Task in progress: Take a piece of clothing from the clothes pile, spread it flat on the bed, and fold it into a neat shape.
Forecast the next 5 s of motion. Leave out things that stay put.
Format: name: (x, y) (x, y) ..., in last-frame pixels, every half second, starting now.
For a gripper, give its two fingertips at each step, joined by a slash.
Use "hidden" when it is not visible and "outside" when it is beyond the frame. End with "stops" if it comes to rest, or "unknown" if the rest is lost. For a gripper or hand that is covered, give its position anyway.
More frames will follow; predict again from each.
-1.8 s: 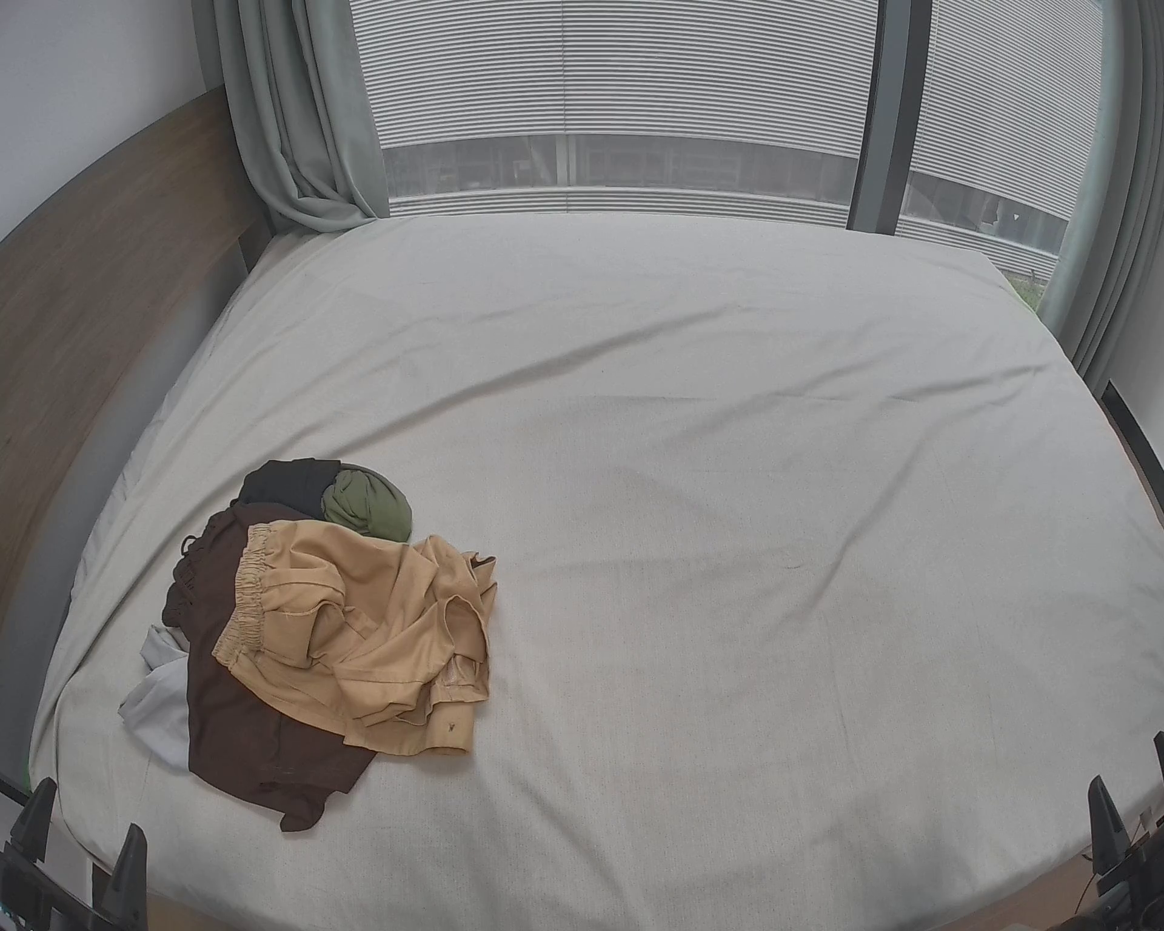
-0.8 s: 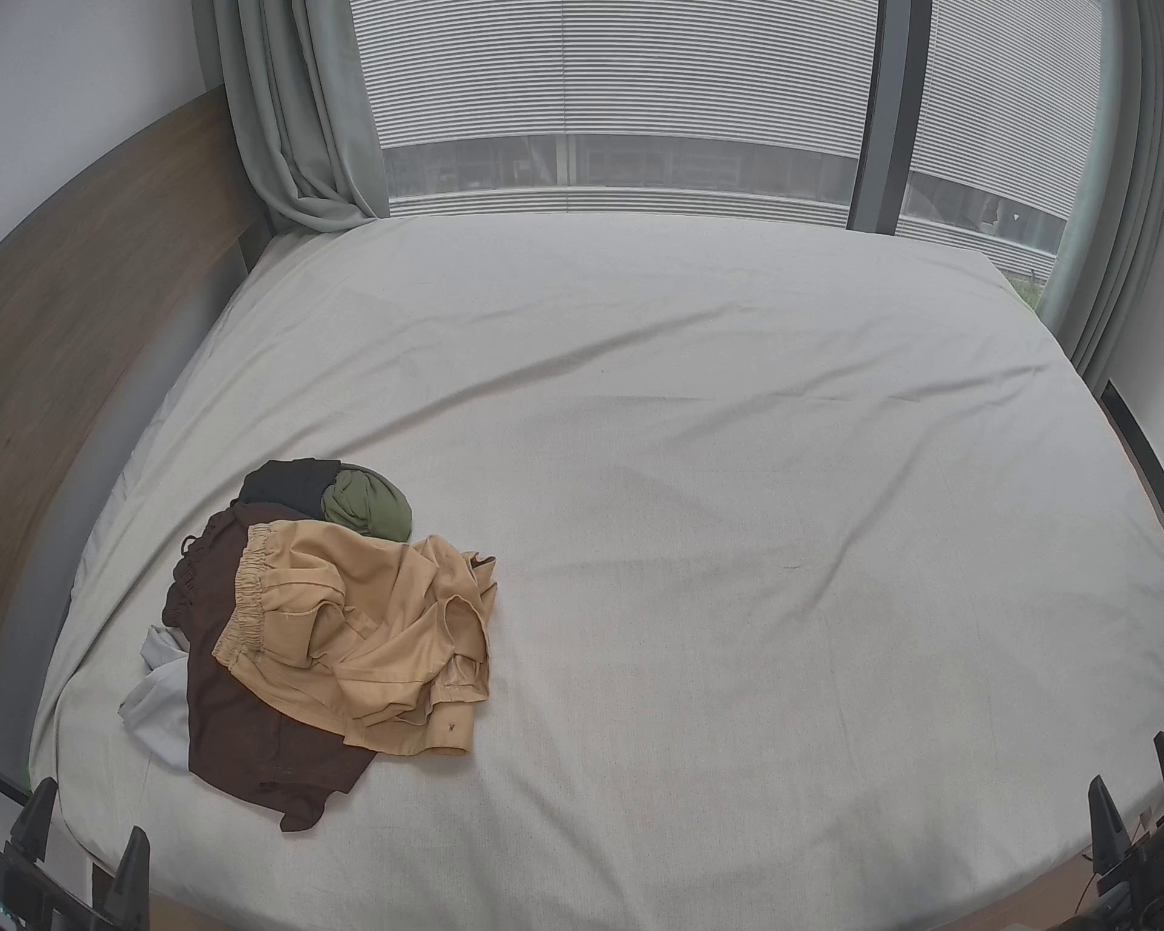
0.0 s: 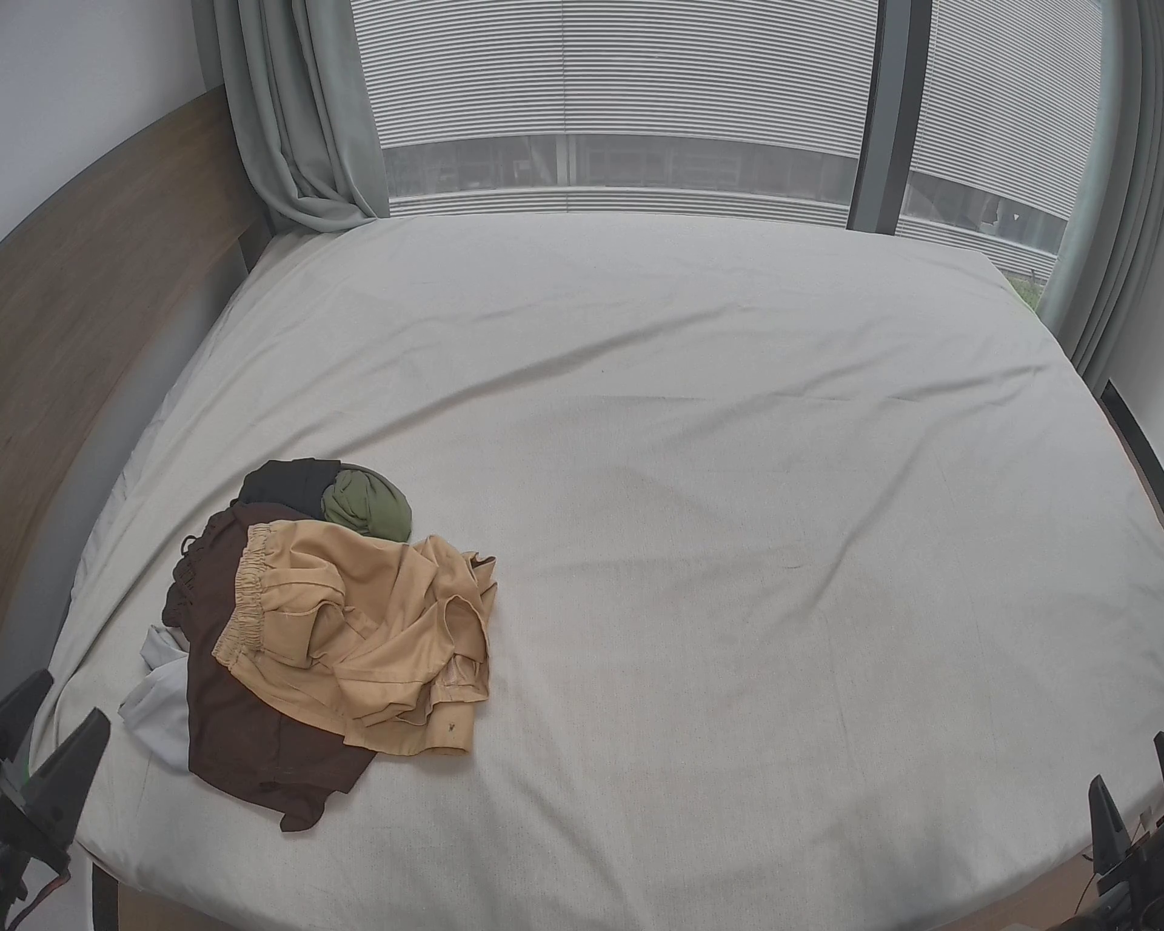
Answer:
robot's left gripper: (45, 672)/(96, 714) (141, 602)/(203, 619) (209, 585)/(269, 586) (209, 573)/(259, 563) (209, 589)/(255, 574) (213, 593)/(257, 578) (225, 603)/(268, 588) (254, 589)/(290, 571) (275, 589)/(311, 572) (286, 592)/(320, 582) (310, 601)/(312, 601)

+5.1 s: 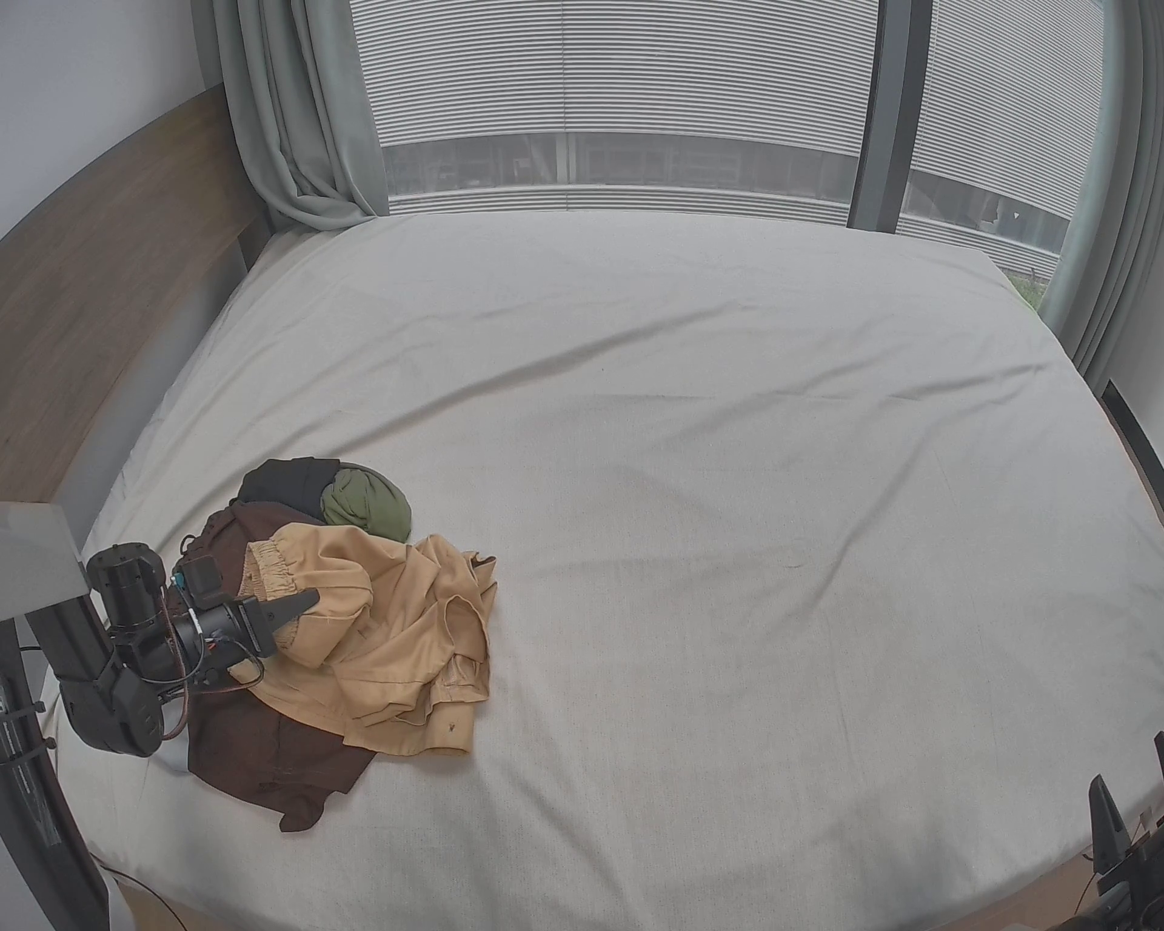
tan drawstring shorts: (367, 636) (371, 635) (373, 633) (378, 631) (387, 624) (409, 623) (431, 622) (467, 620) (547, 637) (628, 655) (717, 667)
robot's left gripper: (312, 594)/(314, 594) (329, 561)/(332, 560) (338, 534)/(340, 533) (367, 517)/(368, 514) (388, 489)/(388, 485) (400, 477)/(400, 473) (432, 472)/(432, 467) (489, 457)/(488, 452) (594, 439)/(593, 432) (701, 430)/(700, 422) (827, 448)/(828, 440)

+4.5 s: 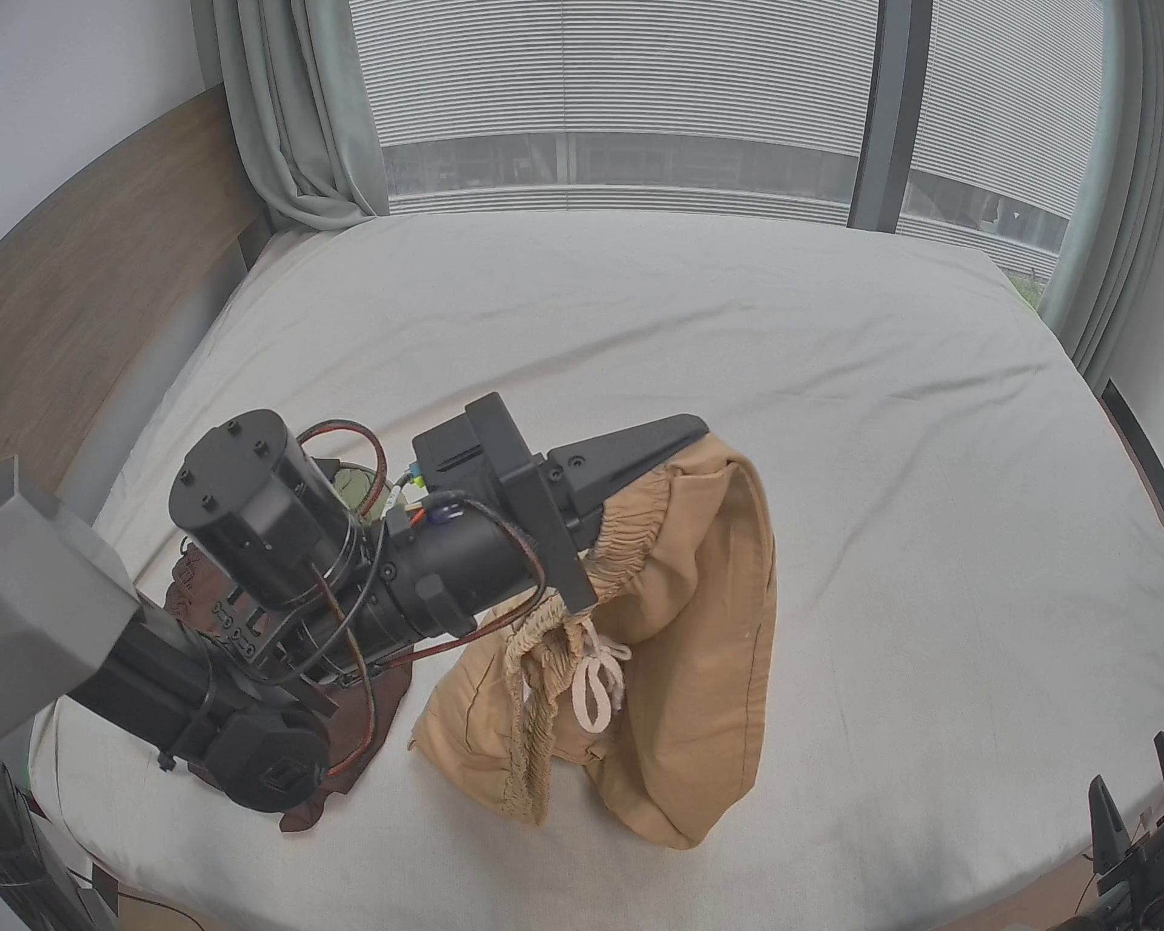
tan drawstring shorts: (628, 655) (717, 667) (743, 645) (685, 643) (627, 658) (615, 669) (603, 672) (598, 676) stops
robot's left gripper: (701, 430)/(700, 422) (827, 448)/(828, 440) (865, 389)/(865, 380) (693, 346)/(691, 338) (542, 450)/(541, 444) (467, 505)/(468, 502) (428, 512)/(429, 509) (422, 551)/(424, 549) (424, 564)/(426, 562) (422, 557)/(424, 555) (419, 548)/(421, 546)
robot's right gripper: (1102, 772)/(1161, 732) (1102, 772)/(1161, 732) (1102, 772)/(1161, 732) (1101, 772)/(1161, 732) (1102, 772)/(1161, 732) (1102, 772)/(1161, 732) (1101, 772)/(1161, 732) (1101, 772)/(1161, 732) (1105, 769)/(1163, 728) outside (1060, 590)/(1092, 559)

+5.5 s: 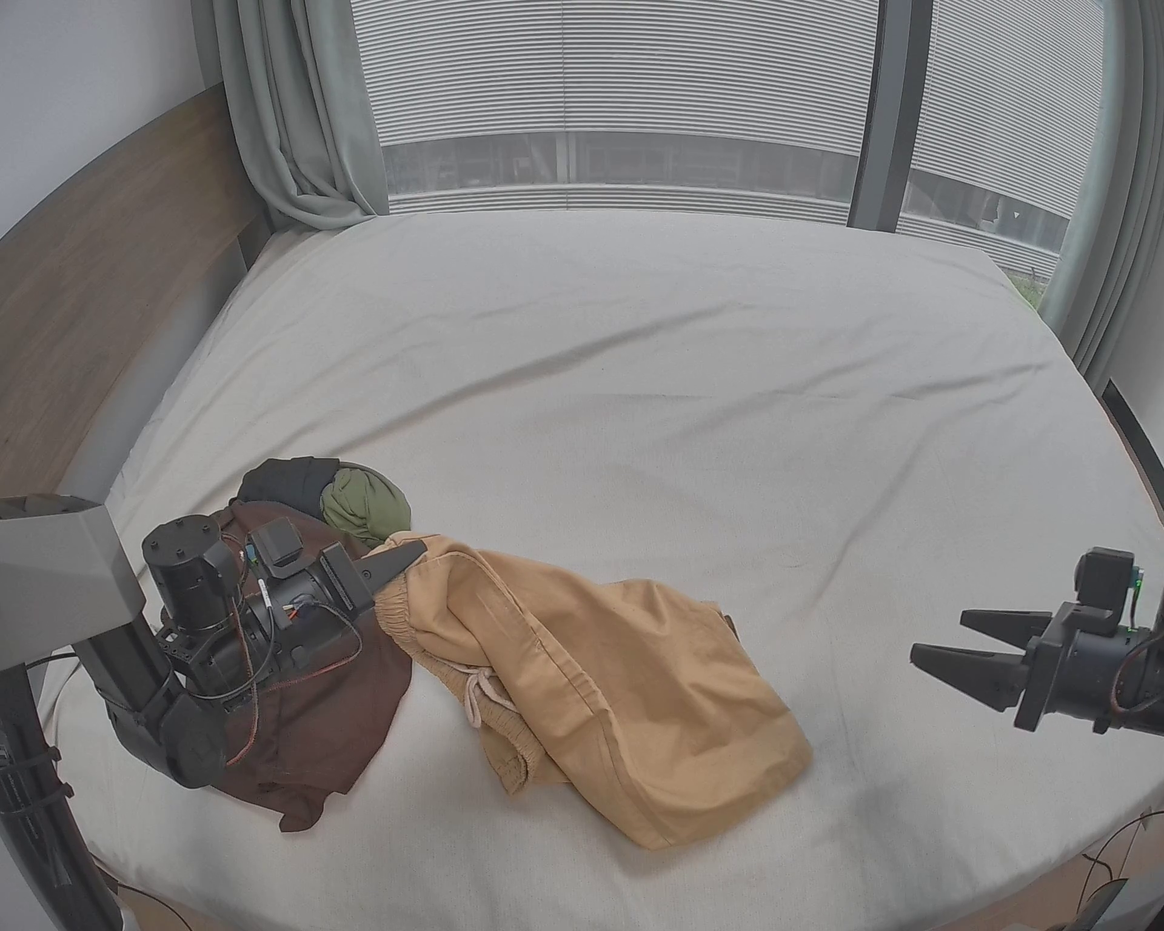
robot's left gripper: (419, 547)/(421, 545) (420, 550)/(422, 548) (420, 552)/(422, 550) (419, 553)/(421, 551) (411, 551)/(413, 549) (412, 550)/(414, 548) (413, 550)/(415, 547) (412, 547)/(414, 544) (416, 556)/(418, 554) (416, 581)/(418, 579) (417, 592)/(419, 590)
robot's right gripper: (920, 642)/(968, 609) (834, 693)/(890, 672) (776, 741)/(835, 725) (743, 756)/(800, 747) (735, 797)/(795, 795) (720, 794)/(779, 797) (710, 784)/(765, 787) (739, 782)/(741, 782) (764, 671)/(766, 672) (785, 598)/(787, 600) (764, 643)/(777, 653)

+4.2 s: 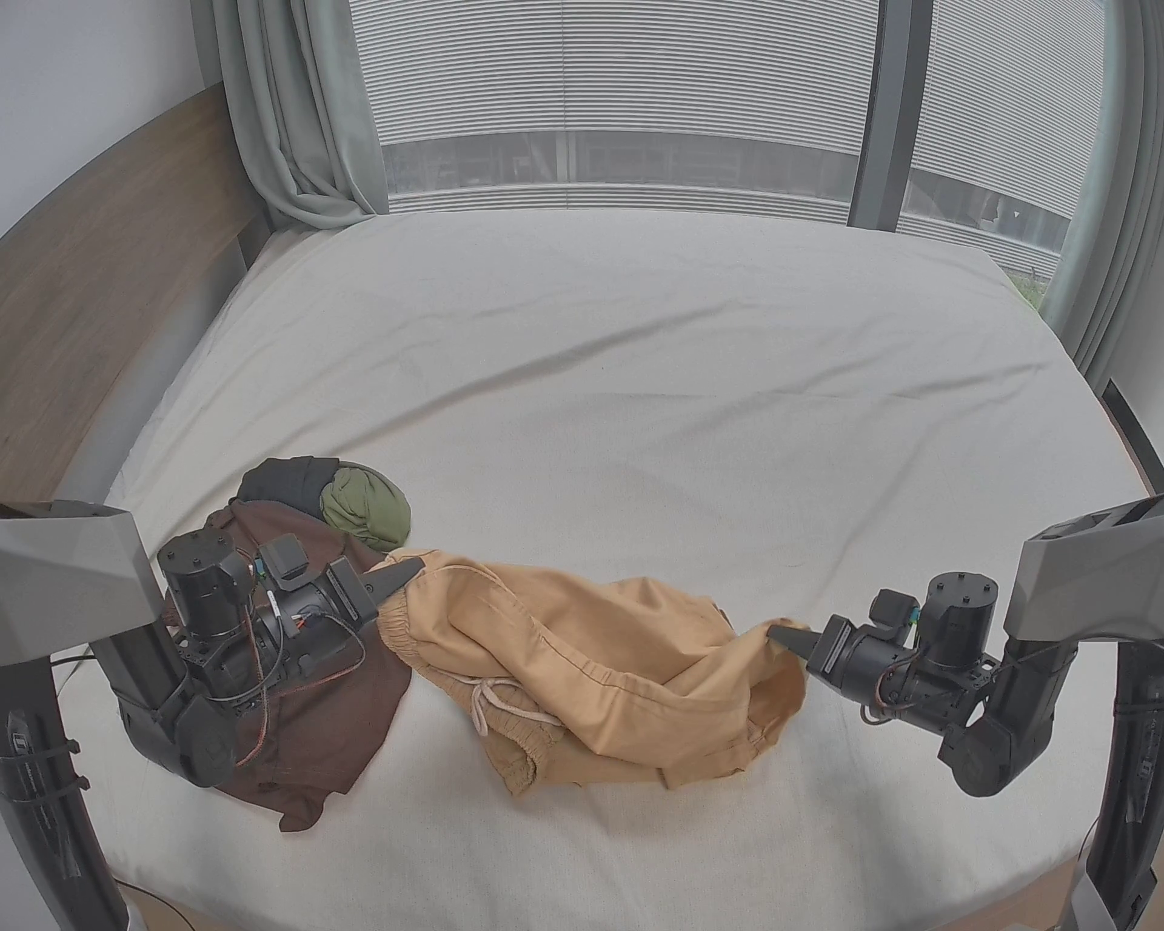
robot's left gripper: (417, 564)/(419, 562) (415, 588)/(417, 586) (418, 593)/(420, 590) (418, 590)/(420, 588) (418, 590)/(420, 587) (419, 588)/(421, 586) (419, 588)/(421, 586) (419, 588)/(422, 586) (420, 588)/(423, 586) (420, 585)/(422, 583) (418, 576)/(420, 574)
robot's right gripper: (773, 628)/(775, 629) (781, 618)/(783, 620) (740, 656)/(781, 682) (705, 704)/(750, 724) (714, 723)/(745, 731) (752, 722)/(754, 722) (779, 738)/(781, 738) (745, 752)/(796, 742) (749, 721)/(764, 719) (759, 710)/(761, 710) (788, 680)/(789, 681)

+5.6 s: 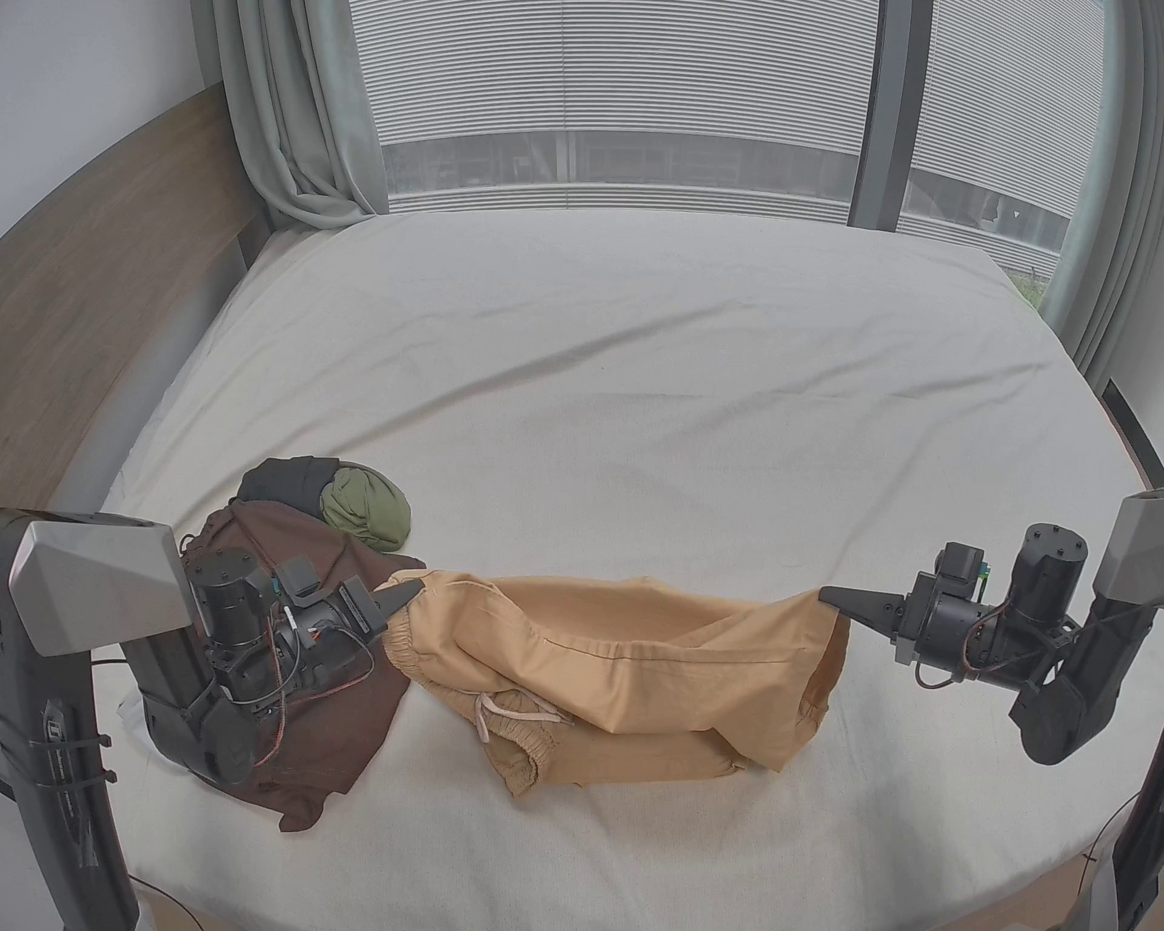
tan drawstring shorts: (617, 675) (615, 678) (615, 681) (615, 682) (615, 682) (614, 679) (610, 672) (604, 652) (598, 631) (601, 608) (607, 593)
robot's left gripper: (418, 585)/(420, 583) (426, 591)/(428, 589) (426, 589)/(428, 587) (426, 588)/(428, 586) (425, 588)/(428, 586) (425, 586)/(427, 584) (425, 582)/(427, 580) (412, 542)/(414, 540) (399, 496)/(401, 493) (390, 466)/(391, 463) (385, 462)/(387, 459)
robot's right gripper: (824, 589)/(825, 591) (826, 612)/(827, 614) (799, 625)/(820, 654) (747, 702)/(779, 716) (721, 734)/(759, 740) (750, 712)/(752, 712) (783, 653)/(784, 653) (804, 599)/(805, 600) (819, 564)/(820, 565) (834, 530)/(834, 531) (850, 507)/(851, 509)

